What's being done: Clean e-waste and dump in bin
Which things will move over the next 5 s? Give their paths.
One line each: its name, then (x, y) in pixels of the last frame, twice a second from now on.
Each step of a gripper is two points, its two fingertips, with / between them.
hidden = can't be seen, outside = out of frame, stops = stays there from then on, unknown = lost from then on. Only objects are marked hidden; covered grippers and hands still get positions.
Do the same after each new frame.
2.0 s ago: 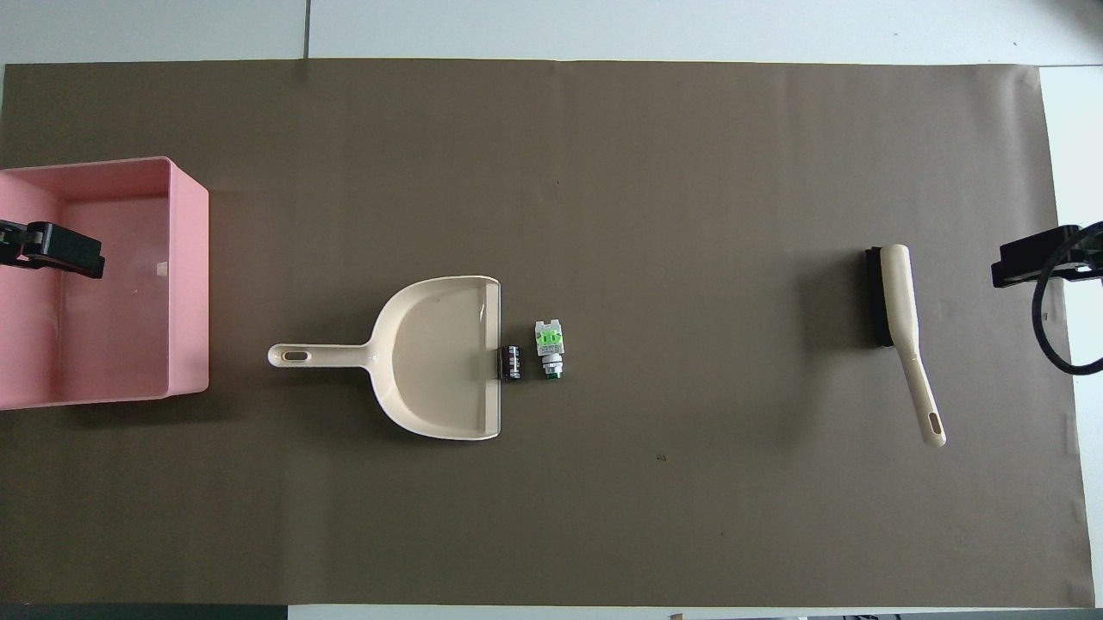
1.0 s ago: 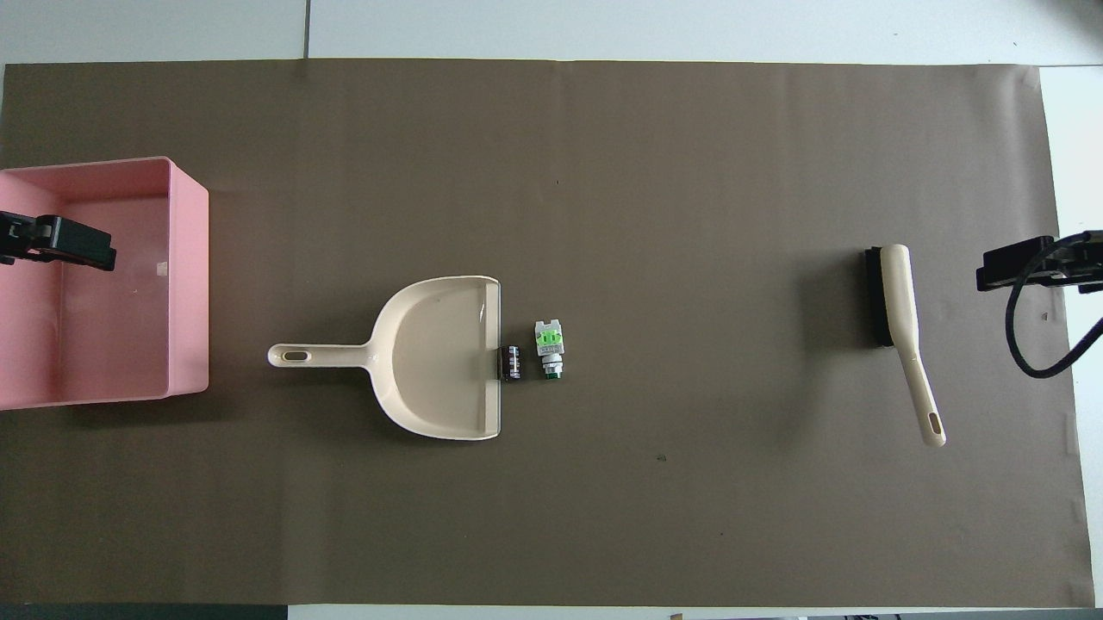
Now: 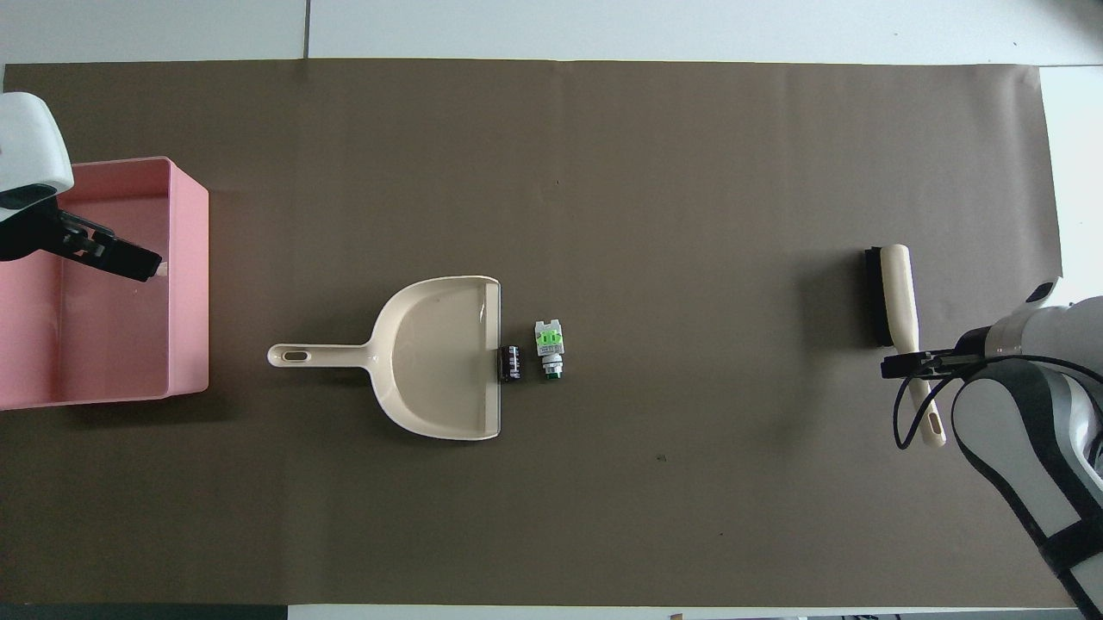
beige hand brush: (903, 334) (903, 334) (903, 334) (897, 336) (899, 333) (785, 349) (687, 385) (618, 407) (565, 417) (496, 422) (482, 433)
green and white push-button switch: (550, 348) (550, 348) (550, 348) (550, 348) (550, 348) (550, 348) (550, 348) (543, 348) (519, 351) hidden (443, 350)
robot's left gripper: (141, 260)/(59, 229) (193, 283)/(151, 220) (279, 324)/(266, 259) (321, 362)/(317, 304) (333, 379)/(330, 327) (332, 368)/(330, 347) (316, 365)/(316, 343) (312, 358)/(314, 336) (315, 360)/(317, 339) stops
robot's right gripper: (949, 365)/(888, 367) (941, 368)/(887, 374) (935, 372)/(888, 378) (918, 376)/(901, 379) (927, 375)/(909, 377) (806, 401)/(786, 401) (694, 444)/(675, 446) (644, 453)/(626, 455) (605, 463)/(587, 467) (494, 472)/(477, 474) (486, 487)/(467, 490)

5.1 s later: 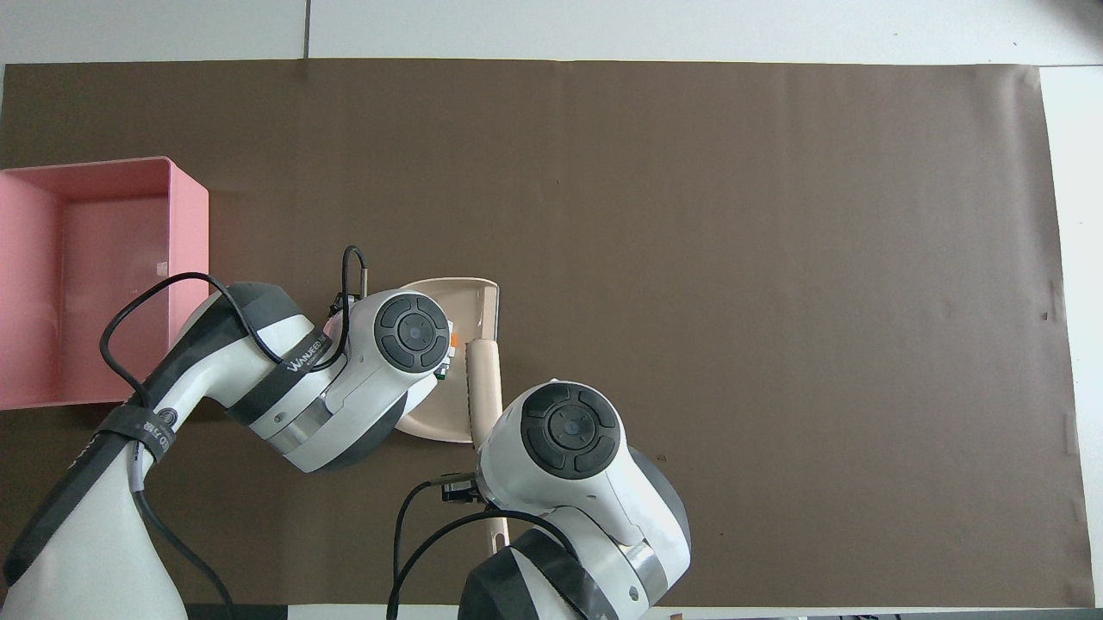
beige dustpan: (412, 356) (411, 353) (378, 334) (267, 296) (148, 274) (54, 279) (25, 272) (17, 262) (17, 267) (24, 269) (28, 269)
beige hand brush: (488, 436) (615, 407) (849, 342) (926, 327) (930, 327) (918, 329) (910, 332) stops
black capacitor: hidden (399, 394) (361, 376) (254, 343) (144, 325) (39, 328) (5, 313) (56, 305) (157, 326) (150, 331) (148, 331)
green and white push-button switch: (443, 350) (441, 346) (404, 327) (297, 286) (178, 268) (70, 273) (31, 261) (63, 245) (136, 243) stops
robot's left gripper: (324, 358)/(326, 337) (324, 351)/(326, 330) (287, 336)/(290, 315) (186, 300)/(190, 276) (51, 280)/(56, 254) outside outside outside outside outside outside
robot's right gripper: (501, 489)/(481, 491) (629, 463)/(608, 464) (875, 394)/(853, 394) (962, 375)/(942, 376) (952, 372)/(934, 374) (941, 371)/(923, 373) (935, 374)/(917, 375) (932, 377)/(914, 378) (940, 376)/(907, 380) (961, 372)/(896, 379) (963, 368)/(897, 375)

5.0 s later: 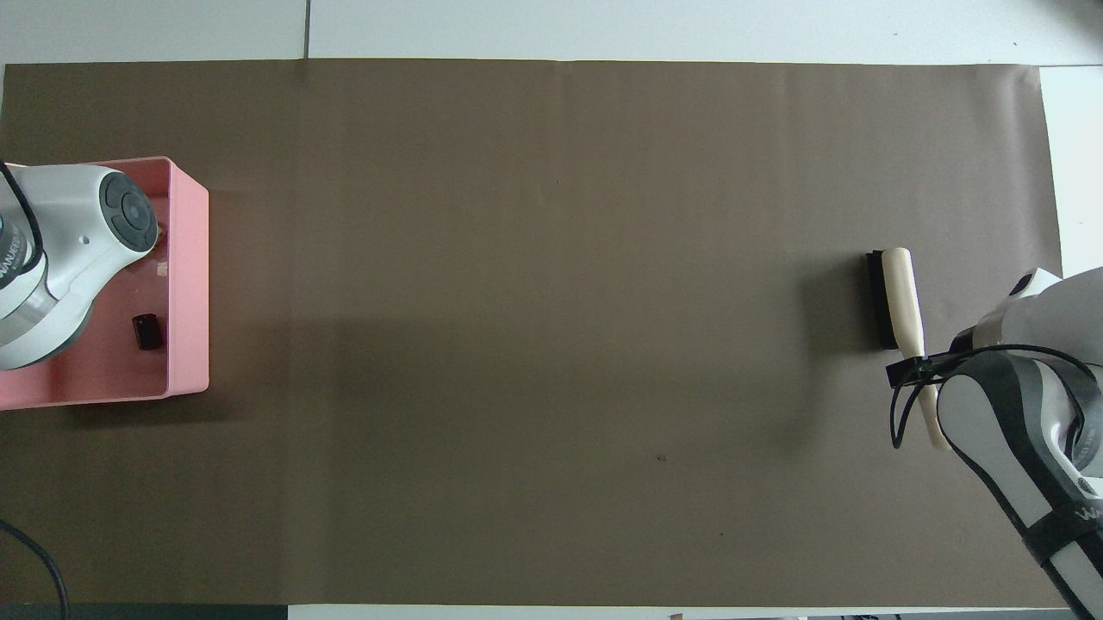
beige dustpan: (28, 269) (30, 269) (41, 269) (116, 286) (262, 309) (364, 332) (401, 340) stops
robot's left gripper: outside outside outside outside (137, 298)/(143, 274) (269, 328)/(272, 306) (315, 337)/(318, 315) (316, 349)/(317, 314) (223, 341)/(198, 276) (185, 326)/(129, 279) (178, 289)/(102, 274)
robot's right gripper: (962, 370)/(896, 377) (1003, 302)/(926, 305) outside/(1002, 266) outside/(1014, 269) (1100, 284)/(994, 271) (1088, 289)/(984, 277) (1090, 289)/(986, 277) (1094, 290)/(989, 277) stops

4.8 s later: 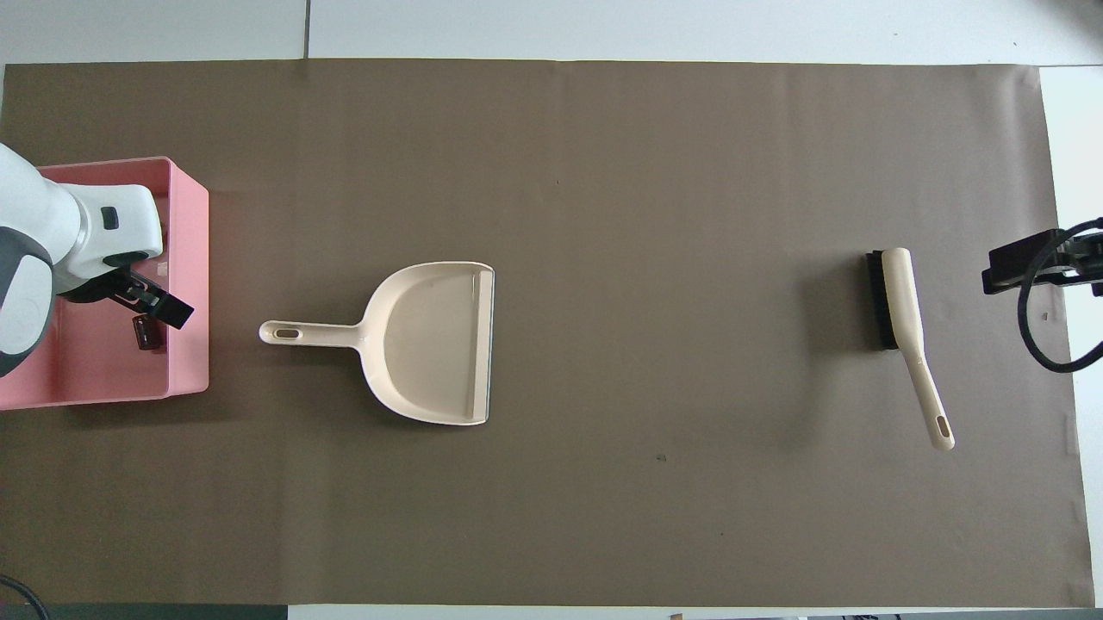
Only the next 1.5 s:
robot's left gripper: (171, 310)/(102, 278) (164, 278)/(85, 271) (109, 284)/(20, 287) (96, 299)/(7, 305)

